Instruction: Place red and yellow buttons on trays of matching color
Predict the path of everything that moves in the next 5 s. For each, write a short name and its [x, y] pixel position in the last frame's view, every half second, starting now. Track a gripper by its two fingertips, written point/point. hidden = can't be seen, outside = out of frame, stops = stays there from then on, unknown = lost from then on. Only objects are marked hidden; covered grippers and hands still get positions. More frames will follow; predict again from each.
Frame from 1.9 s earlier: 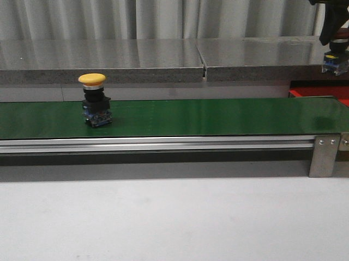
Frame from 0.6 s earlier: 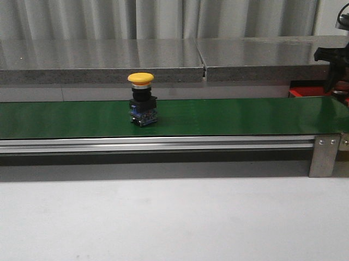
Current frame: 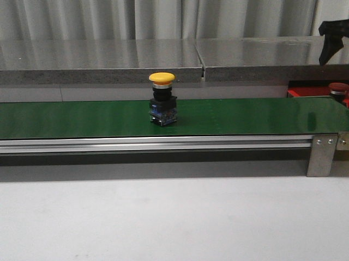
yellow mushroom button: [163, 99] [180, 99] [197, 98] [216, 98] [234, 98] [252, 97] [258, 92] hidden hidden hidden hidden
robot's right gripper: [330, 63]/outside [319, 31]/outside [295, 15]/[329, 15] [276, 35]/[308, 32] [263, 89]/[290, 84] [244, 86]/[269, 83] [249, 70]/[266, 70] [342, 47]/outside outside outside outside

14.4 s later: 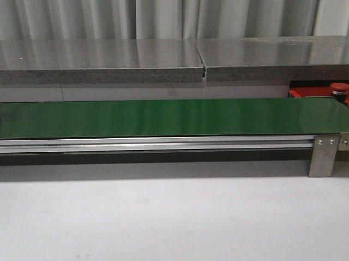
yellow mushroom button: hidden hidden hidden [29, 96] [47, 95] [65, 95] [83, 95] [101, 95] [119, 95] [135, 94] [152, 94]

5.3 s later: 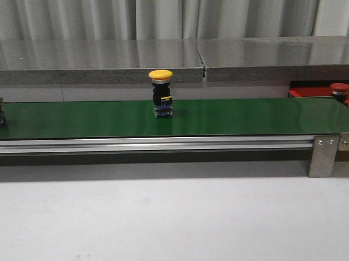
yellow mushroom button: [162, 94] [180, 93] [198, 93] [213, 91] [227, 89] [240, 87] hidden hidden hidden hidden hidden
red mushroom button: [0, 104] [14, 103] [27, 102] [45, 102] [63, 101] [81, 101] [100, 101] [118, 101] [137, 100] [156, 100] [175, 100]
robot's right gripper: outside [296, 15]/[326, 19] [230, 23]/[260, 28] [205, 51]/[233, 54] [220, 78]/[244, 76] [226, 73]/[244, 73] [302, 56]/[325, 57] outside outside outside outside

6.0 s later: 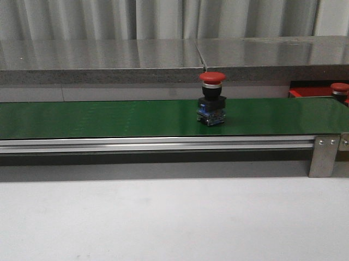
red mushroom button: [212, 99] [230, 99] [249, 98] [262, 98] [285, 70] hidden hidden hidden hidden hidden hidden
robot's right gripper: outside [318, 50]/outside [257, 71]/[287, 70] [253, 85]/[270, 84] [274, 60]/[292, 59] outside outside outside outside outside outside

